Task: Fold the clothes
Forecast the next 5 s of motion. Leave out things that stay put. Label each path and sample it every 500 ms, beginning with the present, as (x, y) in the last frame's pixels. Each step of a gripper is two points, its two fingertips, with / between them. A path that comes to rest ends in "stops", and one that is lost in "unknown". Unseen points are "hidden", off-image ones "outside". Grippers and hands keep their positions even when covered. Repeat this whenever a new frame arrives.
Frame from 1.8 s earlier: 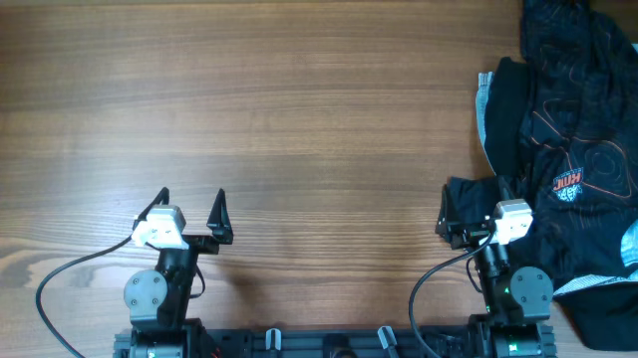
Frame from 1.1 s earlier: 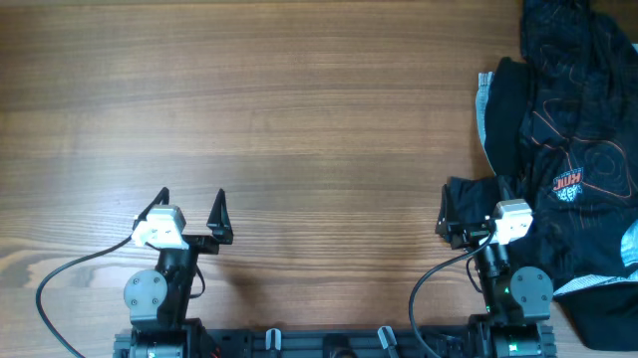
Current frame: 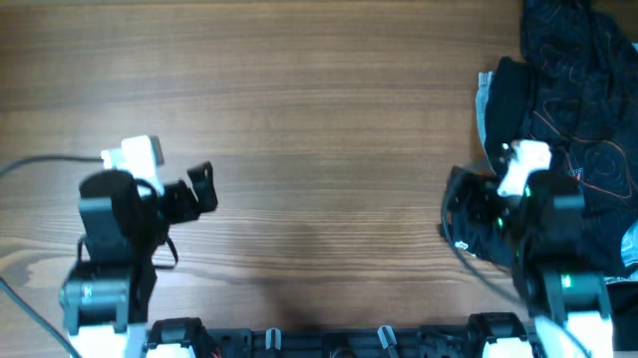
black printed jersey: (573, 159) (573, 159) (562, 126) (520, 120) (467, 129) (420, 131) (339, 134) (334, 134) (291, 145) (252, 154) (247, 157)
robot's left gripper: (155, 178)/(209, 169) (163, 179)/(213, 168) (163, 179)/(214, 169) (164, 172)/(214, 162) (245, 190)/(285, 177) (257, 178)/(257, 178) (212, 163)/(243, 145) (240, 170)/(255, 164) (168, 175)/(168, 175) (212, 218)/(251, 191) (250, 234)/(252, 233)
robot's right gripper: (452, 170)/(504, 176) (450, 222)/(485, 236) (446, 166)/(446, 166) (284, 166)/(290, 163) (396, 143)/(442, 152) (424, 156)/(472, 168) (427, 158)/(476, 170) (427, 160)/(476, 172) stops

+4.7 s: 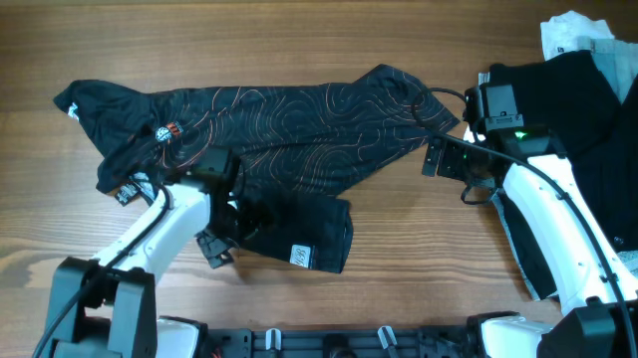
black printed jersey: (249, 154) (244, 159) (237, 159) (249, 136) (314, 154) (299, 109) (289, 40) (295, 107) (290, 135) (284, 124) (284, 124)
robot's left gripper: (234, 258)/(274, 232) (210, 241)/(210, 241) (156, 240)/(156, 240) (164, 234)/(164, 234) (76, 123)/(76, 123) (140, 12)/(140, 12) (143, 26)/(143, 26) (200, 203)/(200, 203) (139, 222)/(139, 222) (138, 163)/(138, 163) (153, 189)/(184, 164)
robot's right gripper: (430, 163)/(479, 175) (429, 162)/(478, 174) (390, 163)/(425, 176) (412, 170)/(412, 170) (547, 79)/(548, 79) outside outside (460, 155)/(460, 155) (478, 210)/(478, 210) (465, 148)/(466, 148) (443, 155)/(472, 166)

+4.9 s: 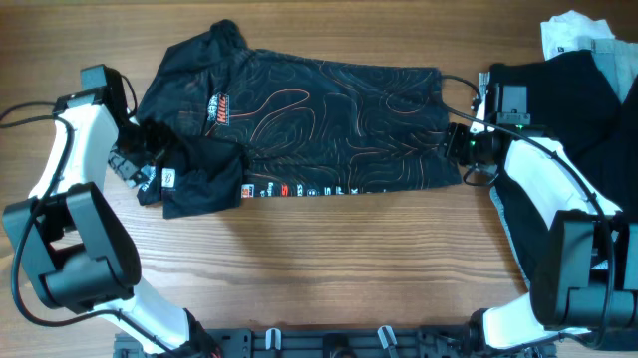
black printed jersey: (284, 124) (284, 124) (284, 124) (285, 124) (285, 123) (286, 122) (290, 148) (293, 165) stops
robot's left gripper: (151, 175)/(180, 151) (195, 203)/(227, 184) (224, 200)/(247, 195) (238, 127)/(238, 127) (160, 177)/(198, 159) (141, 205)/(165, 183) (141, 236)/(141, 236) (107, 194)/(136, 168) (151, 79)/(187, 70) (193, 72)/(196, 72) (187, 82)/(187, 82)
robot's right gripper: (440, 146)/(469, 157) (451, 178)/(460, 181) (455, 183)/(456, 183) (455, 183)/(456, 184) (454, 184)/(457, 186) (454, 189)/(457, 190) (457, 223)/(458, 224) (442, 199)/(481, 215) (444, 169)/(483, 183) (442, 153)/(474, 164) (439, 84)/(467, 91)

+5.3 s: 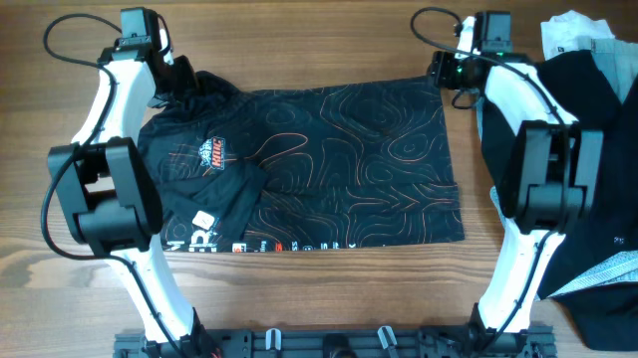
black printed jersey: (294, 168) (294, 174) (297, 200) (297, 205) (297, 206) (297, 206) (297, 204) (282, 205) (267, 207) stops
robot's left gripper: (187, 89)/(187, 89) (177, 101)/(177, 101) (141, 167)/(141, 167) (143, 205)/(143, 205) (137, 213)/(148, 206) (144, 196)/(170, 182) (143, 194)/(170, 180) stops
robot's right gripper: (425, 72)/(453, 77) (443, 91)/(444, 92) (462, 157)/(465, 157) (464, 203)/(469, 204) (460, 193)/(485, 200) (444, 207)/(467, 216) (449, 213)/(450, 214) (371, 188)/(372, 188) (331, 202)/(333, 202) (330, 197)/(352, 192) (317, 200)/(338, 196)

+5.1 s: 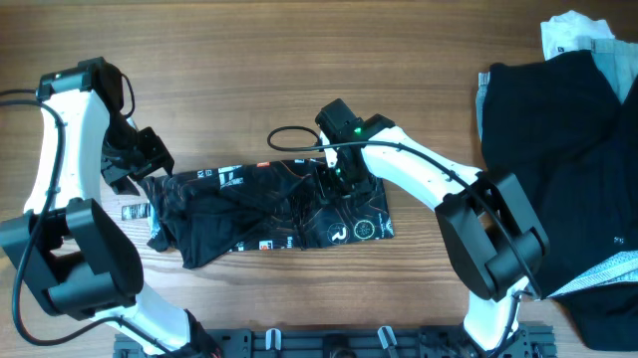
black printed jersey: (265, 207) (265, 207) (265, 207) (262, 204) (250, 204) (244, 205) (244, 205) (251, 199) (257, 191) (261, 186) (267, 185)
robot's left gripper: (142, 192)/(171, 177) (142, 192)/(171, 177) (149, 218)/(186, 199) (153, 220)/(185, 201) (157, 215)/(160, 213) (138, 192)/(141, 191) (150, 212)/(158, 208) (158, 218)/(166, 214) (190, 167)/(196, 163) (169, 196)/(186, 184) (152, 234)/(189, 212)
robot's right gripper: (317, 201)/(338, 198) (273, 177)/(289, 171) (366, 167)/(395, 167) (367, 166)/(397, 167) (383, 163)/(414, 164) (411, 159)/(444, 163) (355, 186)/(384, 181) (347, 207)/(348, 207) (363, 167)/(363, 167) (385, 169)/(402, 168) (402, 164)/(422, 162)

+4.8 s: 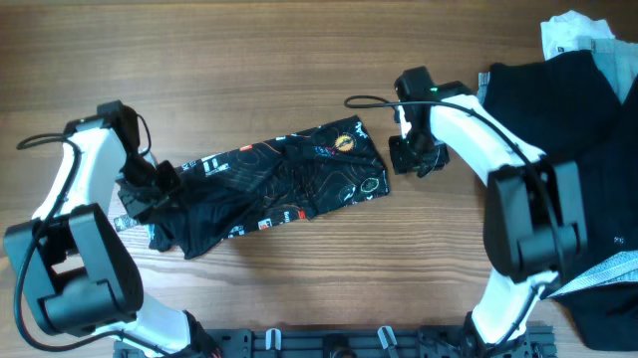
black printed jersey: (267, 185) (267, 185) (267, 185) (263, 184) (218, 191) (236, 190) (258, 186) (262, 187) (262, 187) (286, 194) (312, 196)
robot's left gripper: (164, 221)/(189, 205) (155, 229)/(189, 208) (130, 224)/(166, 197) (158, 209)/(159, 209) (94, 188)/(94, 188) (240, 160)/(241, 160) (277, 161)/(278, 161) (256, 154)/(277, 145) (207, 152)/(228, 139) (207, 180)/(226, 170) (202, 209)/(218, 202)
robot's right gripper: (400, 170)/(420, 168) (403, 169)/(424, 167) (403, 172)/(427, 169) (403, 173)/(427, 170) (417, 170)/(441, 170) (422, 172)/(446, 172) (422, 172)/(446, 172) (380, 161)/(405, 160) (291, 185)/(309, 180) (342, 212)/(360, 207) (384, 184)/(407, 181)

